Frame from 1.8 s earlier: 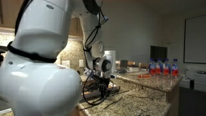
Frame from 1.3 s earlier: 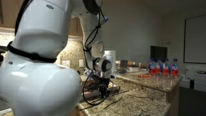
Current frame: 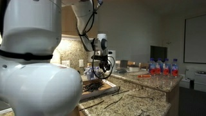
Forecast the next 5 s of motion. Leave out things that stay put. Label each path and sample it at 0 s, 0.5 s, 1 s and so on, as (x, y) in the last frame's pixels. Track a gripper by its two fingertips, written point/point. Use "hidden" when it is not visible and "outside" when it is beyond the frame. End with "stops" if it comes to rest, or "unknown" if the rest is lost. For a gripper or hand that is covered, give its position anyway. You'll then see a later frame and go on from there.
thin black cord: (104, 73) (93, 73) (93, 85) stops
thin black cord: (113, 103) (113, 103) (113, 103) (113, 103) (113, 103) (113, 103) (113, 103) (112, 102) (109, 99) (108, 97) (108, 97)
gripper: (105, 73)/(105, 73) (94, 72)/(93, 72) (98, 71)/(94, 71) (100, 72)/(94, 72) (111, 80)/(104, 79) (115, 90)/(108, 87) (116, 96)/(109, 92) (117, 100)/(112, 96) (116, 98)/(112, 94) (113, 96)/(113, 95) (113, 96)/(113, 95)

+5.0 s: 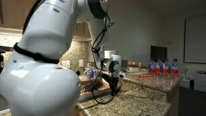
thin black cord: (119, 92) (118, 85) (110, 76) (95, 76) (92, 81) (94, 84) stops
gripper: (113, 96)/(113, 95) (113, 89)/(113, 89) (107, 78)/(107, 77) (88, 77)/(88, 77) (90, 81)/(87, 80) (96, 80)/(90, 78) (100, 89)/(94, 86) (109, 98)/(104, 93) (107, 105)/(102, 99) (105, 103)/(102, 99) (103, 99)/(103, 98)

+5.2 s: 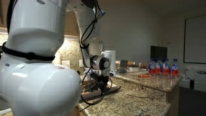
gripper: (103, 97)/(102, 96) (103, 87)/(102, 86) (101, 85)/(99, 84) (98, 94)/(93, 91) (106, 98)/(100, 93) (110, 95)/(105, 90) (110, 96)/(105, 90) (113, 98)/(108, 93) (112, 100)/(106, 94) (110, 96)/(105, 92) (111, 96)/(106, 92)

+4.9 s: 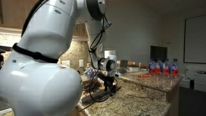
gripper: (111, 96)/(106, 92) (112, 96)/(107, 92) (115, 96)/(110, 91) (113, 98)/(108, 93) (113, 98)/(108, 93) (113, 97)/(109, 94) (111, 95)/(110, 94) (111, 94)/(110, 94) (108, 80)/(107, 80) (103, 75)/(101, 74) (104, 75)/(99, 73)

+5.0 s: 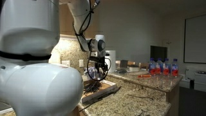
thin black cord: (108, 95) (108, 95) (108, 95) (108, 95) (108, 95) (108, 95) (107, 94) (106, 87) (102, 82) (96, 82) (91, 82)
thin black cord: (117, 91) (117, 91) (117, 91) (117, 91) (116, 91) (116, 90) (115, 90) (112, 84) (108, 79) (101, 79) (94, 80)
gripper: (104, 75)/(99, 73) (111, 82)/(104, 80) (115, 91)/(108, 87) (118, 94)/(112, 90) (116, 95)/(111, 92) (114, 93)/(113, 93) (113, 93)/(113, 93) (110, 85)/(110, 85) (108, 75)/(107, 75) (93, 73)/(93, 73) (92, 80)/(92, 79)

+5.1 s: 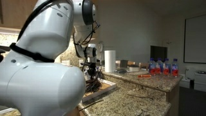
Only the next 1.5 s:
thin black cord: (93, 80) (94, 84) stops
gripper: (93, 80)/(92, 80) (93, 77)/(90, 76) (92, 71)/(87, 70) (89, 70)/(85, 69)

